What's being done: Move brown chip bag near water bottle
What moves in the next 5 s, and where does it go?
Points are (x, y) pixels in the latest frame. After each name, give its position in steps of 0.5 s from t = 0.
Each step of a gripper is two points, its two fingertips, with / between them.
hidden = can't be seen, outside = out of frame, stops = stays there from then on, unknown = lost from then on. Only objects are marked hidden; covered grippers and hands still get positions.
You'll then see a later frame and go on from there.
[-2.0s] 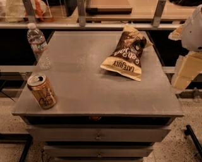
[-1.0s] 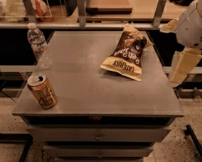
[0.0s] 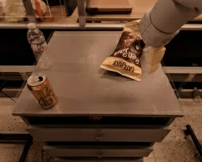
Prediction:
brown chip bag: (128, 53) (128, 53) (128, 53) (128, 53) (128, 53) (128, 53) (128, 53) (128, 53) (127, 53) (127, 52) (126, 46)
robot gripper: (126, 26)/(150, 72) (124, 25)/(151, 68) (121, 22)/(156, 59) (126, 22)/(163, 51) (127, 26)/(164, 53) (123, 29)/(159, 55) (116, 33)/(152, 57) (115, 40)/(146, 59) (118, 42)/(140, 55) (123, 41)/(134, 48) (125, 35)/(131, 39)

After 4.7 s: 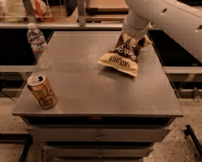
brown chip bag: (126, 52) (126, 44) (125, 35) (120, 28) (104, 22) (90, 25) (81, 31) (74, 36) (70, 37) (67, 38) (66, 39)
robot gripper: (125, 41)/(132, 45) (125, 32)/(131, 37) (124, 24)/(130, 28) (118, 16)/(124, 20) (102, 10)/(107, 14) (87, 13)/(93, 17) (77, 19)/(83, 22) (71, 24)/(76, 27) (67, 25)/(72, 28) (63, 25)/(69, 29) (62, 26)/(68, 30)

